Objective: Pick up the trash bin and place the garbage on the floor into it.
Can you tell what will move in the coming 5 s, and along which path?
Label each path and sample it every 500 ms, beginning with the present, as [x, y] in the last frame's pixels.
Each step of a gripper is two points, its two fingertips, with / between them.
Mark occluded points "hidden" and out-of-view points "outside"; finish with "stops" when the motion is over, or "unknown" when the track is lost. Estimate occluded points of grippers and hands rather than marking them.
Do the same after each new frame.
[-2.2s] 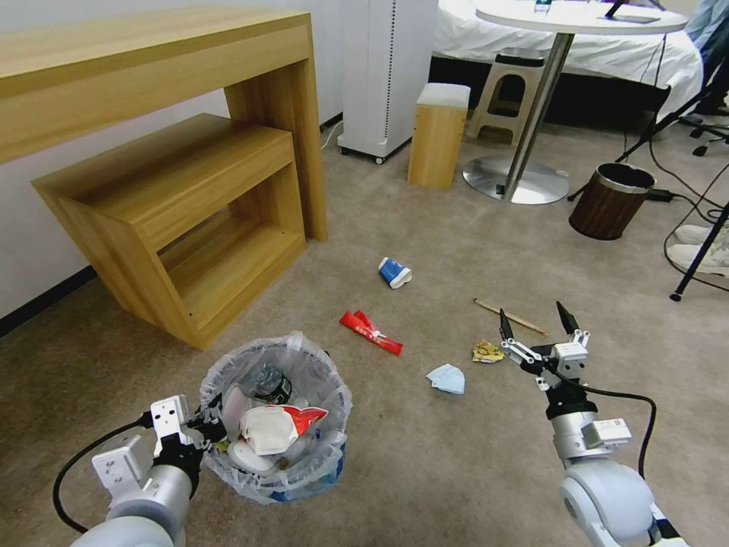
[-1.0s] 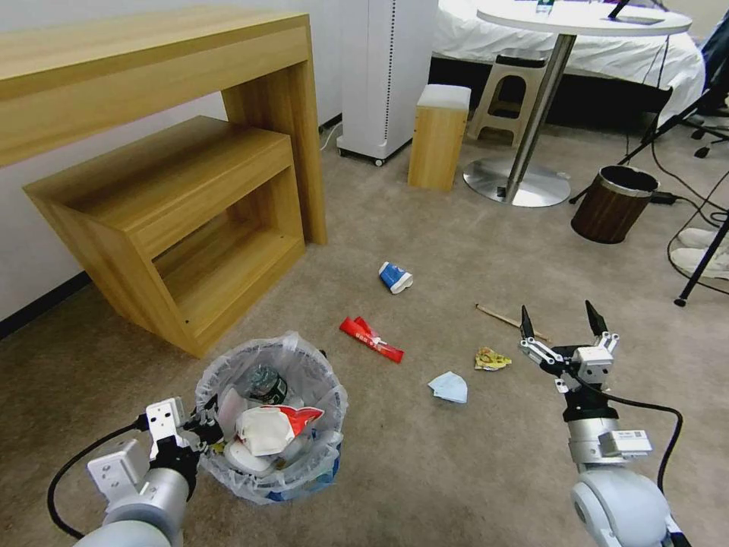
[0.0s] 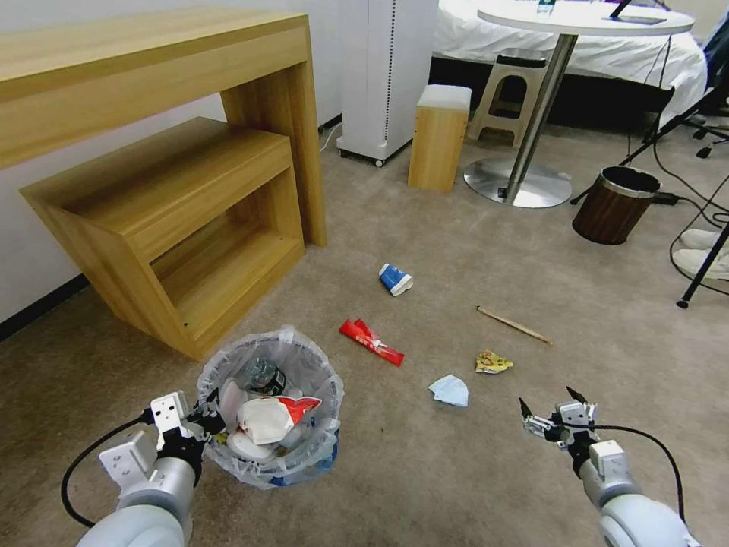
light blue face mask: [450, 391] [450, 391] [450, 391] [450, 391] [450, 391] [453, 389] [450, 389] [424, 371] [398, 354] [372, 336] [353, 316]
robot's right gripper: [577, 363]/[525, 370] [557, 407]/[515, 417] [512, 386]/[482, 401] [481, 389]/[451, 406] [491, 389]/[466, 403] [488, 383]/[465, 396] [466, 384]/[453, 391] [461, 383]/[461, 384] [425, 356]/[425, 356] [382, 319]/[382, 319] [365, 296]/[365, 296]

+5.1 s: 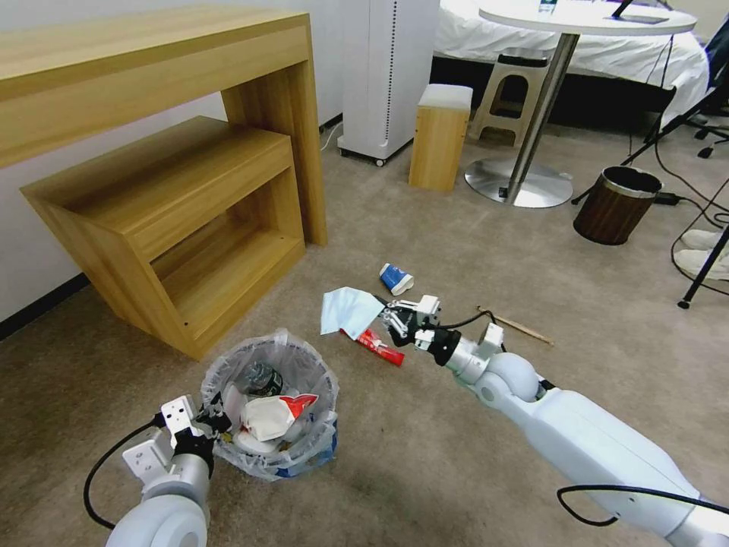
light blue face mask: [350, 312] [328, 338] [312, 364] [304, 372] [307, 378] [310, 387] [304, 388] [297, 384] stops
robot's right gripper: [359, 296]/[359, 296] [329, 334]/[329, 334] [319, 347]/[319, 347] [308, 354]/[307, 355] [314, 340]/[301, 361] [339, 350]/[317, 385] [349, 351]/[326, 384] [398, 289]/[368, 310] [512, 329]/[471, 339] [540, 387]/[498, 400] [579, 384]/[538, 401]

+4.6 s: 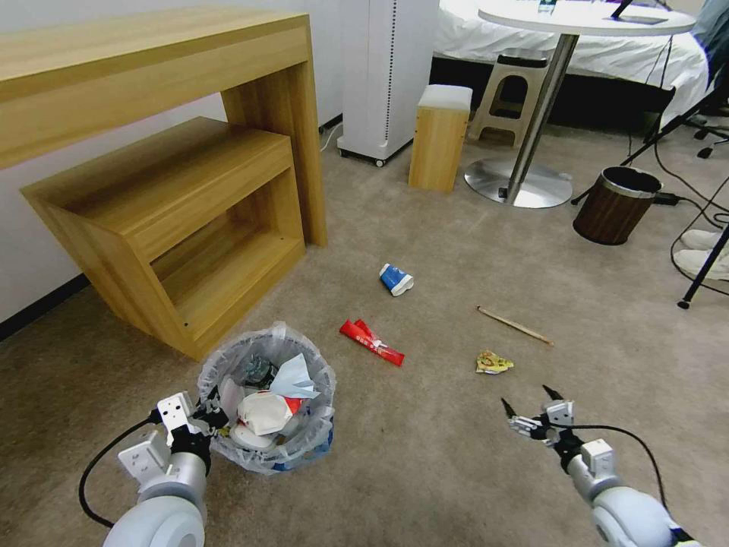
long red wrapper: [371, 342] [371, 342] [371, 342] [371, 342] [368, 344] [366, 352] [367, 365] [367, 377] [368, 386] [369, 393] [369, 393]
robot's right gripper: [547, 387]/[505, 400] [579, 379]/[538, 395] [544, 351]/[503, 363] [535, 328]/[492, 341] [534, 330]/[491, 344] [537, 330]/[494, 345] [536, 328]/[493, 343] [535, 328]/[492, 342] [535, 330]/[492, 344] [498, 341]/[462, 353] [465, 371]/[436, 379]

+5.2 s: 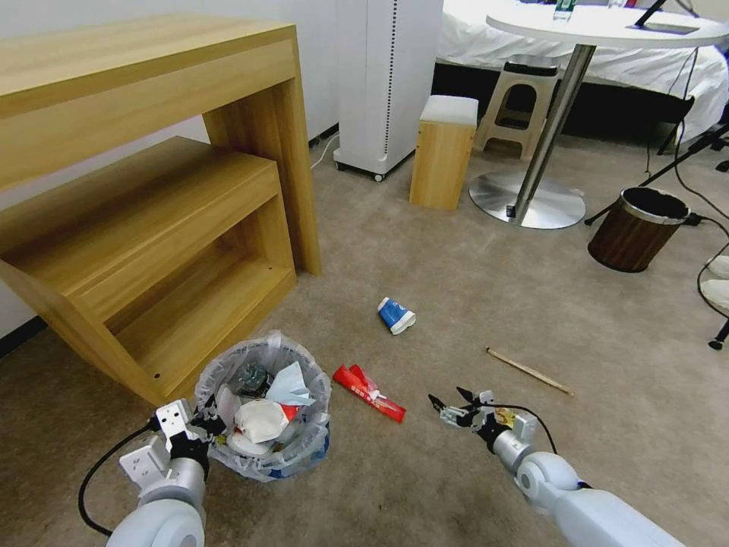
long red wrapper: [369, 393] [369, 393] [369, 393] [369, 393] [369, 393] [369, 393] [368, 391] [367, 388] [371, 392] [378, 403] [395, 401]
robot's right gripper: [459, 388]/[431, 395] [429, 393]/[403, 400] [405, 394]/[381, 400] [403, 401]/[381, 407] [399, 413]/[379, 419] [399, 413]/[385, 417] [396, 418]/[394, 418] [393, 415]/[393, 415] [406, 406]/[406, 406] [410, 395]/[410, 395] [415, 376]/[414, 376]

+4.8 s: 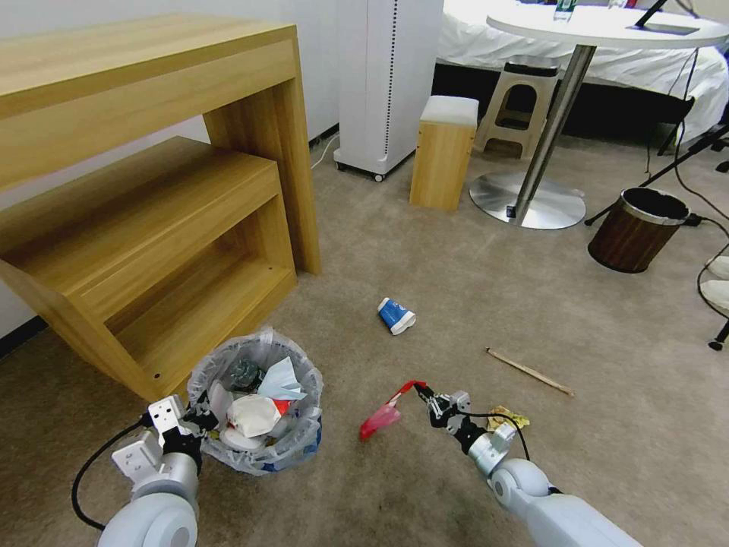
trash bin with plastic liner: [255, 402] [256, 405] [255, 408] [260, 407] [265, 406] [268, 404] [268, 401] stops
light blue face mask: [281, 382] [281, 384] [280, 387] [286, 387] [291, 386] [293, 385] [295, 381] stops
long red wrapper: [387, 410] [408, 387] [396, 359] [373, 330] [349, 300] [330, 306] [321, 310] [305, 318] [295, 343] [298, 350] [292, 347]
robot's left gripper: [205, 395]/[206, 394] [206, 397]/[206, 396] [204, 399]/[205, 399] [207, 400]/[207, 400] [214, 397]/[214, 397] [215, 395]/[216, 395] [219, 391]/[220, 391] [220, 390]/[220, 390] [218, 388]/[219, 388] stops
robot's right gripper: [415, 382]/[415, 382] [417, 356]/[417, 356] [409, 327]/[409, 327] [396, 279]/[396, 280] [355, 258]/[354, 258] [330, 265]/[330, 265] [307, 283]/[307, 283] [288, 268]/[288, 269] [294, 305]/[294, 305] [308, 320]/[308, 320] [315, 306]/[303, 320]

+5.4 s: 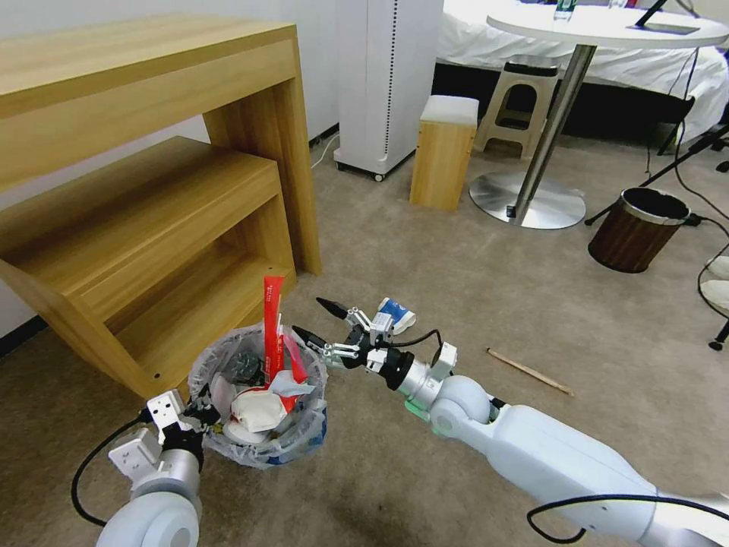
robot's right gripper: [321, 301]/[297, 331] [398, 300]/[364, 322] [474, 357]/[438, 381] [508, 419]/[474, 446] [552, 452]/[521, 475] [564, 428]/[536, 448] [557, 407]/[532, 424] [535, 401]/[514, 415] [524, 402]/[504, 414] [524, 406]/[505, 418] [519, 407]/[500, 420]

